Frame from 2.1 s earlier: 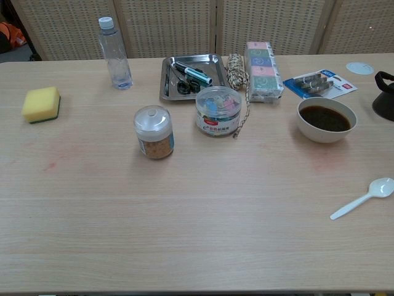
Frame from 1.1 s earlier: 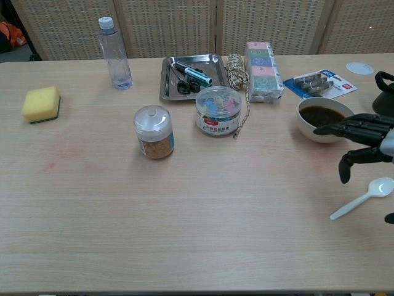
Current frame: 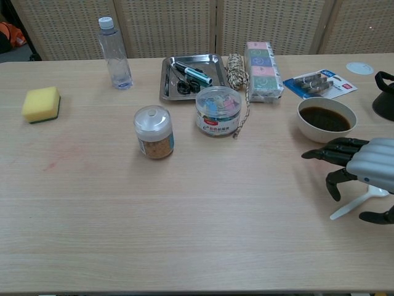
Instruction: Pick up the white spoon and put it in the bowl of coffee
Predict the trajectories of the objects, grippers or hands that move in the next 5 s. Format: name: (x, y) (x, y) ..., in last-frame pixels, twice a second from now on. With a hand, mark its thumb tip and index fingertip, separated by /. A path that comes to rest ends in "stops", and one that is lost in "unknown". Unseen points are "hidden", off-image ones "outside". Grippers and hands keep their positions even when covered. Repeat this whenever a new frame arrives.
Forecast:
white plastic spoon: (366, 196) (366, 196) (366, 196) (365, 195) (364, 194) (360, 191) (344, 184) (317, 124) (312, 90) (317, 82) (321, 92)
five-fingered robot hand: (360, 216)/(338, 200) (355, 214)/(336, 199) (354, 218)/(336, 203) (351, 216)/(339, 206) (346, 212)/(340, 206) (344, 210)/(339, 204) (330, 200)/(324, 192) (303, 120)/(301, 111) (299, 77)/(298, 70) (305, 67)/(306, 61) (308, 79)/(309, 74)

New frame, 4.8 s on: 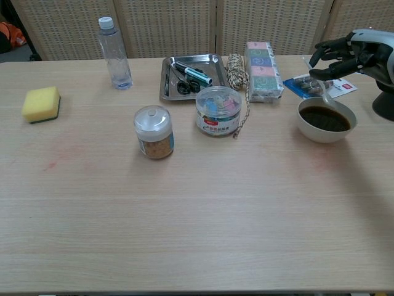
white plastic spoon: (321, 85) (319, 103) (310, 102) (330, 99) (328, 109) (319, 104) (334, 102) (313, 109) (321, 98) (336, 103) (319, 98)
five-fingered robot hand: (310, 73)/(311, 67) (305, 89)/(307, 84) (298, 92)/(299, 86) (320, 86)/(321, 79) (319, 99)/(319, 92) (310, 92)/(311, 86) (328, 90)/(329, 83) (305, 99)/(306, 92) (313, 87)/(315, 81) (336, 90)/(337, 83) (315, 87)/(317, 81)

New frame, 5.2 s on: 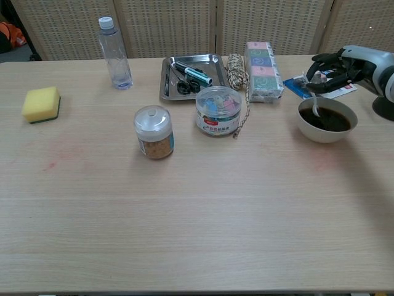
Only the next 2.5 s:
white plastic spoon: (313, 96) (343, 100) (319, 107) (332, 102) (328, 111) (317, 118)
five-fingered robot hand: (307, 86)/(308, 80) (344, 87)/(345, 81) (316, 96)/(317, 89) (330, 89)/(331, 82) (344, 91)/(338, 61) outside

